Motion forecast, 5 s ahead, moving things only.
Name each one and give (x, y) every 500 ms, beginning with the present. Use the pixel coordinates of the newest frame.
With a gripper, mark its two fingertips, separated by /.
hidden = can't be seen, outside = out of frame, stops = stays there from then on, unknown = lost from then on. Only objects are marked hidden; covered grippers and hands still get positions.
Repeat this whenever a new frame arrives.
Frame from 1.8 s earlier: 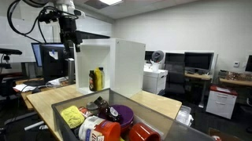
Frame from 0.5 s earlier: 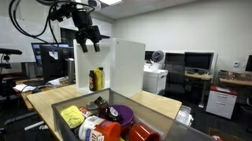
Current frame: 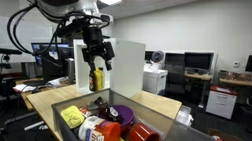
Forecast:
brown honey bear bottle: (108, 111) (108, 111) (108, 111) (108, 111) (108, 111) (106, 111) (104, 108) (102, 99) (91, 94) (76, 85) (68, 80)
gripper: (107, 68)/(94, 68) (109, 71)/(94, 72) (101, 97)/(88, 96) (101, 93)/(91, 95) (103, 107)/(95, 105) (105, 108)/(100, 107) (101, 104)/(96, 103) (99, 90)/(93, 90) (92, 83)/(83, 84) (78, 76)/(69, 75) (71, 73)/(61, 71)

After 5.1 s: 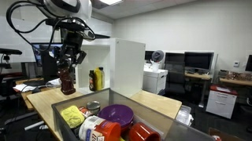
brown honey bear bottle: (66, 79) (63, 86) (61, 93) (58, 99) (54, 101) (50, 102) stops
gripper: (70, 73)/(60, 71) (66, 77)/(56, 75) (66, 88)/(56, 86) (61, 94)/(52, 92) (58, 95)/(49, 94) (54, 97)/(45, 95) (54, 98)/(45, 97) (55, 98)/(44, 96) (61, 93)/(45, 91) (68, 79)/(54, 75) (73, 75)/(61, 71)

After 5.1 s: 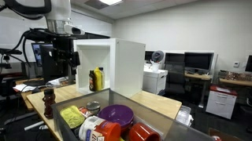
brown honey bear bottle: (49, 104) (49, 104) (49, 104) (49, 104) (49, 104) (49, 104) (49, 104) (49, 104) (50, 103) (54, 101) (57, 99)
gripper: (73, 75)/(61, 71) (82, 72)/(70, 72) (79, 70)/(70, 69) (66, 77)/(59, 74) (58, 81)/(51, 76) (57, 86)/(49, 82) (55, 91)/(48, 87) (54, 95)/(47, 92) (53, 98)/(49, 96) (56, 98)/(52, 96) (62, 95)/(57, 93)

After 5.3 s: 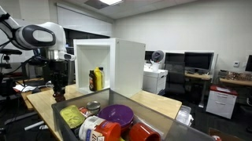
brown honey bear bottle: (60, 98) (65, 95) (70, 91) (74, 90) (77, 90) stops
gripper: (62, 94)/(58, 93) (66, 92)/(61, 91) (74, 89)/(68, 89) (80, 87)/(74, 87) (82, 85)/(74, 85) (82, 81)/(73, 81) (79, 82)/(70, 81) (80, 81)/(72, 79) (78, 84)/(71, 82) (78, 87)/(73, 85) (79, 86)/(74, 84)

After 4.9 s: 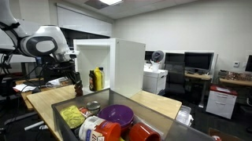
brown honey bear bottle: (78, 89) (78, 89) (78, 89) (78, 89) (78, 89) (80, 86) (85, 83) (87, 83) (89, 83) stops
gripper: (78, 86)/(75, 84) (79, 86)/(73, 83) (81, 84)/(73, 81) (80, 84)/(76, 82) (79, 83)/(75, 82) (81, 78)/(77, 77) (85, 75)/(81, 75) (87, 75)/(82, 75) (89, 75)/(85, 75) (91, 75)/(87, 75) (92, 75)/(88, 75)

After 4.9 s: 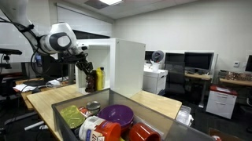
brown honey bear bottle: (90, 83) (90, 83) (90, 83) (89, 82) (89, 82) (88, 82) (86, 82) (86, 80) (87, 77) (87, 76) (87, 75)
gripper: (92, 75)/(88, 75) (92, 75)/(88, 75) (91, 75)/(88, 74) (90, 75)/(87, 74) (90, 74)/(86, 74) (90, 75)/(86, 74) (87, 75)/(83, 75) (87, 70)/(84, 70) (87, 72)/(83, 71) (88, 70)/(84, 69) (88, 67)/(84, 67)

